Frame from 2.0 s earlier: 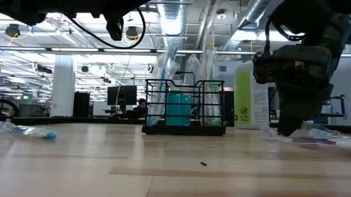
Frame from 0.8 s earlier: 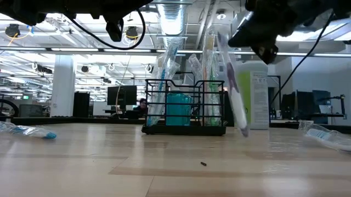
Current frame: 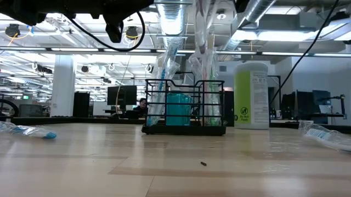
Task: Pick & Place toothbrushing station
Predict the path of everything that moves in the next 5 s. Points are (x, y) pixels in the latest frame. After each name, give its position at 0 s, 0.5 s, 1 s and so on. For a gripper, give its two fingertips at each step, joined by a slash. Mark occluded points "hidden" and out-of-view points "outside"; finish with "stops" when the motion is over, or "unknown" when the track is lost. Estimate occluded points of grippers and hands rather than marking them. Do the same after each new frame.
wrapped purple toothbrush: (201, 10) (196, 14) (188, 9) (183, 3) (171, 32) (151, 91) (136, 134) stops
robot's left gripper: outside outside outside outside outside outside (166, 4)/outside (142, 74)/(136, 68) (140, 104)/(132, 103) (147, 115)/(139, 117) (149, 130)/(137, 136)

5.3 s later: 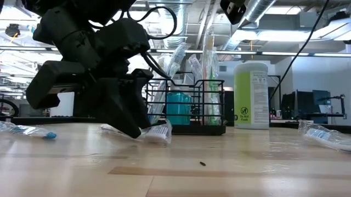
wrapped purple toothbrush: (137, 133) (127, 133) (123, 103) (124, 58) (125, 16) (130, 13) (139, 17) (151, 25) (163, 34) (173, 44) (166, 38)
robot's left gripper: (149, 130)/(140, 135) (142, 134)/(141, 134) (150, 114)/(150, 114) (170, 61)/(170, 61) outside outside outside outside (170, 6)/(170, 6) (187, 4)/(187, 4) (175, 9)/(175, 9)

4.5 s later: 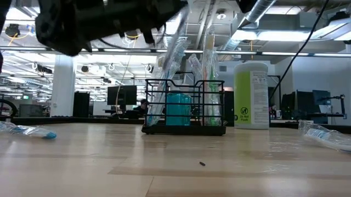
wrapped purple toothbrush: (174, 45) (166, 37) (167, 48) (166, 61) (171, 70) (166, 70) (161, 69) (157, 73) (156, 78) (154, 73) (155, 77)
robot's left gripper: (186, 0)/(186, 0) (175, 10)/(175, 10) (179, 21)/(179, 21) (178, 30)/(178, 30) (185, 46)/(185, 46) (172, 49)/(172, 49) (164, 54)/(164, 54) (159, 63)/(159, 63) (156, 67)/(156, 67) (148, 57)/(148, 56) (140, 60)/(140, 58)

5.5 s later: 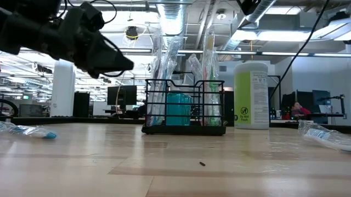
wrapped teal and white toothbrush: (25, 131) (25, 131) (25, 131) (25, 131) (25, 131) (24, 130) (25, 128) (38, 124) (42, 100) (59, 57) (94, 12)
robot's left gripper: (133, 66)/(133, 64) (77, 100)/(76, 99) (28, 100)/(25, 99) (6, 121)/outside (21, 119)/(9, 118) (17, 119)/(5, 119) (1, 133)/outside outside (1, 108)/(1, 108) (17, 50)/(16, 49) (41, 5)/(41, 4)
robot's right gripper: outside outside outside outside outside (211, 9)/(211, 9) (210, 10)/(210, 10) (210, 10)/(210, 10) (210, 8)/(210, 8) outside outside

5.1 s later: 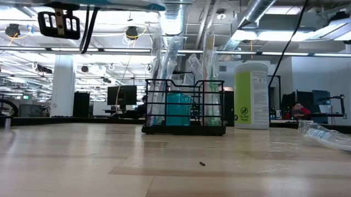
wrapped teal and white toothbrush: (101, 3) (129, 0) hidden hidden hidden (163, 0) (171, 2) (178, 3) (183, 11) (188, 19) (205, 17)
robot's left gripper: (45, 1)/(45, 0) outside outside outside outside outside outside outside stops
robot's right gripper: outside outside outside outside outside outside (155, 3)/(154, 3) (173, 6)/(173, 6) (182, 11)/(182, 11) (193, 23)/(193, 23) (204, 15)/(204, 15)

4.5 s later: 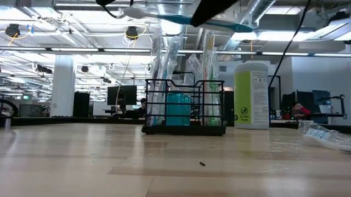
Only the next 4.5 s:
wrapped teal and white toothbrush: (188, 19) (205, 17) (223, 14) (235, 12) (231, 8) (219, 16) (215, 16) (218, 10) (218, 7) (218, 4)
robot's right gripper: (193, 23)/(193, 23) (204, 15)/(204, 15) (224, 7)/(225, 7) (233, 18)/(233, 18) (217, 2)/(218, 3) (211, 12)/(211, 13) (210, 6)/(210, 7) outside outside outside

